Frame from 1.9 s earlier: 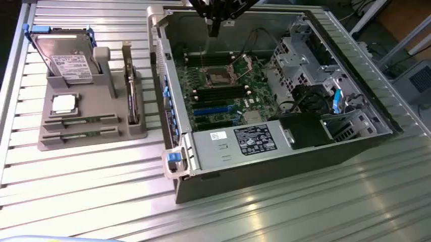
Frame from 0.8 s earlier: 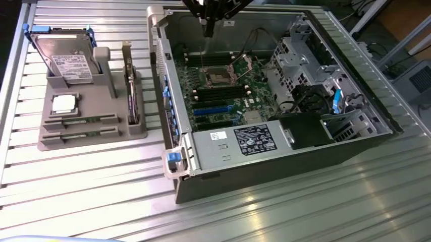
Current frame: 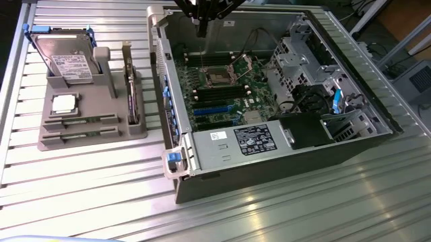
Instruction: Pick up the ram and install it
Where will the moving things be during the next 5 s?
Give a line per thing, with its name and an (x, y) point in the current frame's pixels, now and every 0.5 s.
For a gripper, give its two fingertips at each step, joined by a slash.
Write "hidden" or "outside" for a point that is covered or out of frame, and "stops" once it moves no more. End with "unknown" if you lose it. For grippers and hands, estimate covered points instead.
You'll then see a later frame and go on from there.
black robot gripper: (199, 36)/(203, 36) (197, 36)/(201, 36) (194, 36)/(198, 36) (191, 36)/(195, 36) (188, 36)/(192, 36) (185, 36)/(189, 36) (182, 36)/(186, 36) (180, 36)/(184, 36) (178, 36)/(182, 36) stops

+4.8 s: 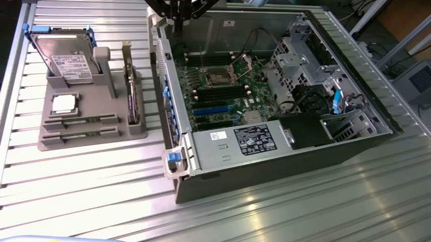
black robot gripper: (176, 36)/(180, 36) (175, 36)/(179, 36) (174, 36)/(178, 36) (172, 36)/(176, 36) (169, 37)/(173, 37) (166, 37)/(170, 37) (164, 37)/(168, 37) (162, 37)/(166, 37) (159, 37)/(163, 37) (156, 37)/(161, 37) (153, 37)/(158, 37)

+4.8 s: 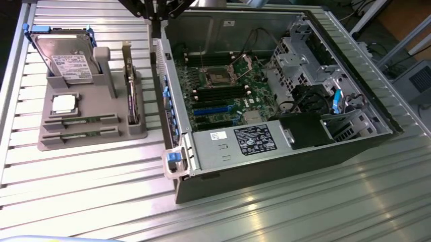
black robot gripper: (154, 37)/(159, 37) (151, 37)/(156, 37) (149, 37)/(153, 37) (146, 38)/(151, 38) (143, 38)/(148, 38) (140, 38)/(145, 38) (137, 38)/(142, 38) (134, 38)/(139, 38) (131, 38)/(136, 38) (128, 38)/(134, 38) (125, 38)/(131, 38)

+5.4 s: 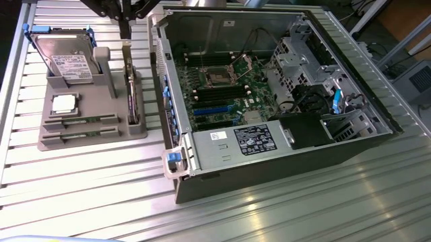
black robot gripper: (123, 38)/(129, 38) (121, 38)/(126, 38) (116, 38)/(122, 38) (112, 38)/(117, 38) (108, 38)/(113, 38) (103, 38)/(109, 38) (99, 39)/(104, 39) (95, 39)/(101, 39) (92, 39)/(98, 39) (88, 39)/(94, 39) (83, 39)/(89, 39)

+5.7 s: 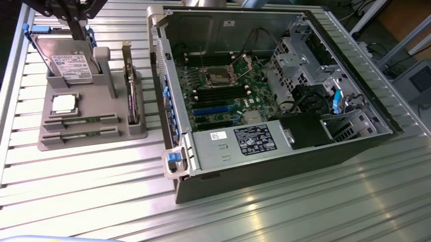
black robot gripper: (76, 39)/(82, 39) (73, 39)/(79, 39) (69, 40)/(75, 40) (66, 40)/(72, 40) (62, 40)/(68, 40) (58, 40)/(64, 40) (53, 40)/(60, 40) (49, 40)/(56, 40) (46, 40)/(53, 40) (43, 40)/(50, 40) (40, 40)/(47, 40)

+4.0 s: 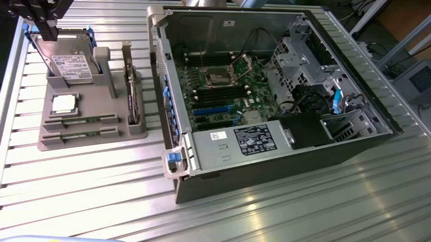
black robot gripper: (46, 40)/(53, 40) (43, 40)/(50, 40) (40, 40)/(47, 40) (37, 40)/(44, 40) (31, 41)/(38, 41) (25, 41)/(32, 41) (19, 41)/(26, 41) (13, 41)/(20, 41) (11, 42)/(18, 42) (8, 43)/(15, 43) (7, 46)/(14, 46)

